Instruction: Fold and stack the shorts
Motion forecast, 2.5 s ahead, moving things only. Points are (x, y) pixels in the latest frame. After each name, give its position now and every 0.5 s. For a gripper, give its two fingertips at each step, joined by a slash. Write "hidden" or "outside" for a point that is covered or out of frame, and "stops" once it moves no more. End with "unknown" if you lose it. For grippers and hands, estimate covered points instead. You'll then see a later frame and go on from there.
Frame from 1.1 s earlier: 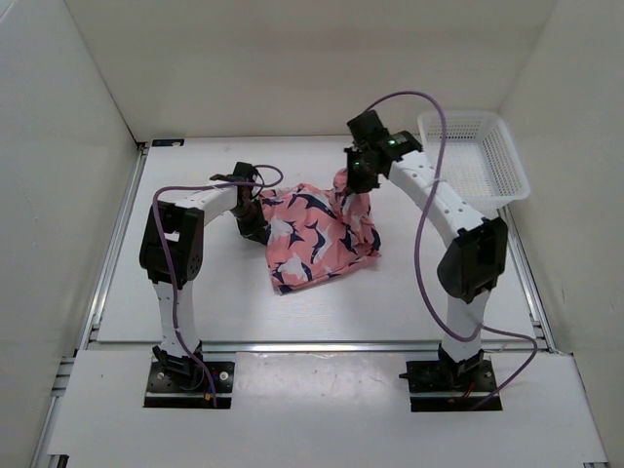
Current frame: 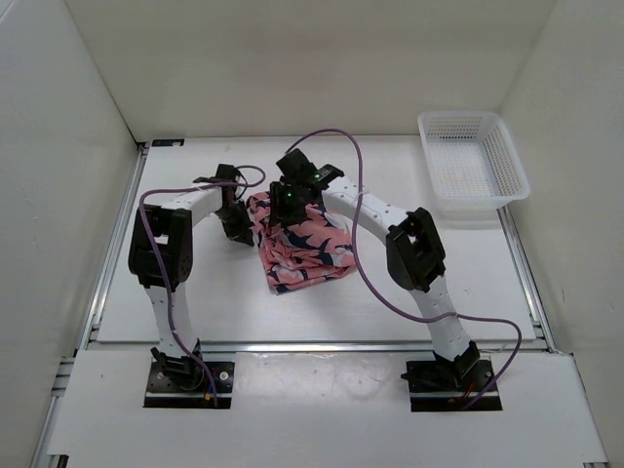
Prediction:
robot's left gripper: (252, 244)/(252, 244) (238, 224)/(239, 224) (287, 223)/(287, 223) (270, 231)/(270, 231) (251, 200)/(262, 198) (177, 207)/(213, 196)
robot's right gripper: (270, 225)/(280, 225) (322, 206)/(327, 207) (329, 215)/(330, 215) (325, 223)/(325, 223) (349, 200)/(380, 204) (445, 201)/(483, 216)

